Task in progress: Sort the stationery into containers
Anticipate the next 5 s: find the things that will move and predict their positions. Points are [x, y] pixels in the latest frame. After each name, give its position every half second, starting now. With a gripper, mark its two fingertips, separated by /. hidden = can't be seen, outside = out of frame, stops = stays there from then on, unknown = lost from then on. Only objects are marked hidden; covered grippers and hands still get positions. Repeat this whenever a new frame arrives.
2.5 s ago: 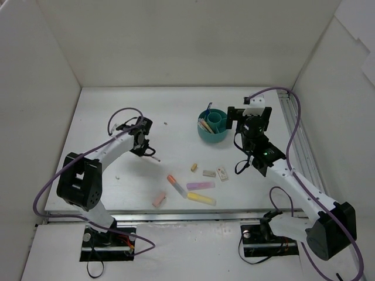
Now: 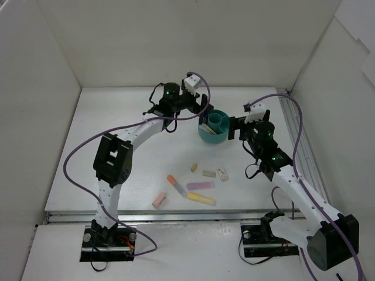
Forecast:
orange-capped highlighter: [177, 186] [177, 186] [177, 186] [177, 185] [178, 184] [178, 184] [175, 177] [208, 113] [229, 116] [229, 117] [225, 122]
robot's left gripper: [202, 96]/[214, 106] [132, 115]/[154, 113] [116, 163]/[136, 154] [117, 165]/[137, 156] [114, 165]/[133, 155] [112, 165]/[132, 155] [111, 166]/[131, 156] [120, 156]/[140, 150] [141, 149]/[161, 151] [149, 149]/[168, 153] [162, 155]/[180, 163]
robot's right gripper: [228, 124]/[250, 119] [179, 159]/[193, 144] [165, 181]/[177, 167] [170, 182]/[173, 179] [169, 179]/[170, 178] [170, 185]/[172, 183] [167, 170]/[169, 168] [210, 105]/[213, 105] [233, 104]/[236, 105] [230, 107]/[233, 108] [222, 111]/[236, 114]

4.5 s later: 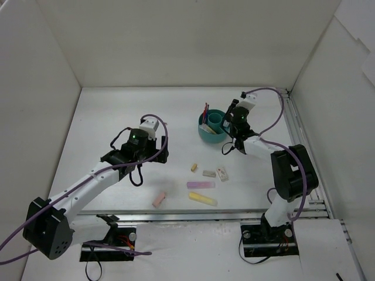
purple highlighter: [200, 186] [200, 186] [200, 186] [200, 186] [201, 184] [201, 181] [209, 152] [217, 123] [220, 115] [223, 112] [217, 118]
robot's left gripper: [149, 149]/[168, 153] [162, 155]/[180, 163] [181, 170]/[195, 182] [189, 176]/[199, 188] [192, 183]/[197, 190] [194, 184]/[196, 187] [200, 173]/[202, 175] [211, 127]/[214, 129] [234, 122]/[236, 121] [225, 115]/[228, 115] [215, 122]/[217, 122]
robot's right gripper: [230, 107]/[233, 108] [222, 111]/[236, 114] [229, 107]/[249, 111] [233, 111]/[254, 114] [238, 113]/[258, 116] [242, 114]/[262, 118] [244, 114]/[264, 118] [258, 114]/[278, 122] [264, 116]/[284, 125] [233, 115]/[248, 120] [224, 146]/[237, 128]

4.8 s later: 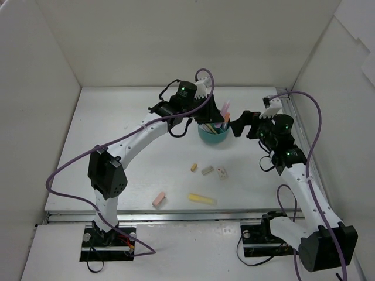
purple highlighter: [222, 114] [210, 125] [199, 136] [199, 143] [208, 133] [218, 120] [229, 106] [227, 117] stops
robot's left gripper: [221, 120]/[223, 120] [205, 131]/[207, 132] [197, 142]/[200, 142] [199, 150]/[201, 151] [197, 148]/[203, 149] [158, 130]/[178, 132] [149, 138]/[169, 140] [152, 141]/[170, 143] [154, 142]/[173, 145] [161, 147]/[180, 154] [146, 157]/[165, 159]
robot's right gripper: [230, 123]/[248, 122] [216, 148]/[220, 124] [212, 151]/[206, 129] [201, 151]/[197, 139] [199, 147]/[198, 145] [214, 113]/[215, 111] [229, 98]/[231, 97] [225, 118]/[226, 118] [221, 121]/[230, 119] [218, 113]/[236, 105] [191, 183]/[201, 165]

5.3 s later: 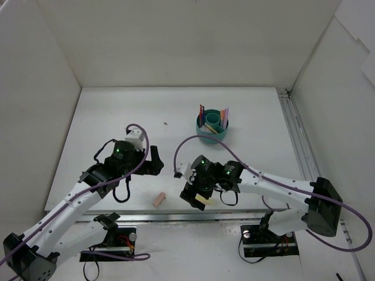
yellow highlighter: [202, 199] [202, 199] [200, 199] [199, 172] [220, 125] [224, 114] [223, 115] [224, 114] [224, 114] stops
robot's left gripper: [143, 162]/[163, 164] [142, 164]/[161, 165] [139, 164]/[159, 165] [136, 164]/[156, 164] [138, 157]/[158, 158] [141, 152]/[161, 153] [141, 151]/[161, 152] [143, 151]/[163, 152] stops
robot's right gripper: [192, 206]/[199, 186] [192, 208]/[200, 191] [193, 200]/[194, 197] [189, 170]/[192, 167] [215, 113]/[218, 112] [222, 106]/[224, 105] [220, 107]/[223, 106] [222, 107]/[225, 106] [223, 114]/[225, 113] [218, 118]/[228, 115] [216, 115]/[232, 108]

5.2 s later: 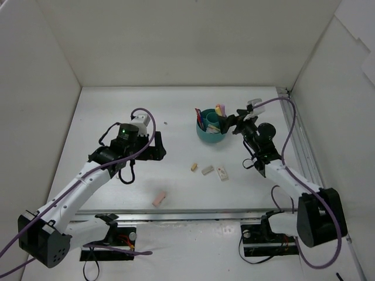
red pen: [200, 119] [200, 119] [200, 119] [200, 119] [200, 119] hidden [200, 120] [200, 121] hidden [222, 114] [224, 116]
orange-capped highlighter: [220, 114] [220, 114] [220, 114] [220, 114] [220, 114] [220, 114] [221, 114] [223, 118] [223, 126] [219, 131] [217, 132]
purple highlighter: [223, 115] [223, 115] [223, 115] [223, 115] [223, 115] [223, 115] [223, 115] [225, 119] [223, 126] [216, 131] [213, 132]
yellow highlighter: [220, 115] [220, 115] [220, 115] [220, 115] [220, 115] [220, 115] [220, 115] [221, 119] [219, 125] [214, 127] [212, 126]
robot's left gripper: [146, 151]/[165, 152] [163, 152]/[181, 157] [183, 159]/[197, 166] [193, 165]/[196, 166] [195, 165]/[195, 165] [193, 130]/[194, 130] [209, 101]/[209, 101] [212, 107]/[212, 107] [210, 107]/[210, 107] [213, 108]/[213, 108] [217, 103]/[217, 104]
robot's right gripper: [218, 117]/[235, 111] [235, 138]/[256, 140] [244, 150]/[265, 154] [245, 152]/[266, 156] [246, 153]/[268, 157] [248, 152]/[269, 156] [248, 154]/[269, 158] [247, 154]/[268, 158] stops

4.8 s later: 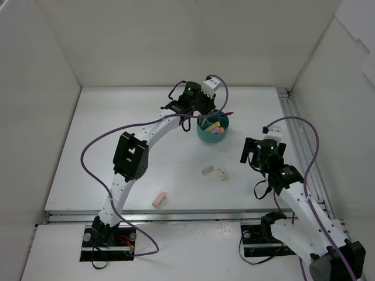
robot's left gripper: [214, 106]/[215, 106] [222, 106]/[222, 106] [231, 119]/[231, 120] [227, 118]/[228, 118] [224, 116]/[231, 123] [203, 97]/[218, 113] [149, 123]/[170, 130] [134, 130]/[156, 133] [131, 131]/[153, 134] [132, 135]/[154, 138] [134, 138]/[156, 140]
robot's right gripper: [245, 154]/[266, 157] [245, 155]/[266, 158] [245, 156]/[266, 160] [245, 156]/[266, 160] [242, 157]/[262, 159] [208, 172]/[223, 160] [207, 177]/[218, 162] [203, 173]/[210, 160] [206, 168]/[207, 166] [216, 123]/[218, 122] [221, 115]/[222, 115]

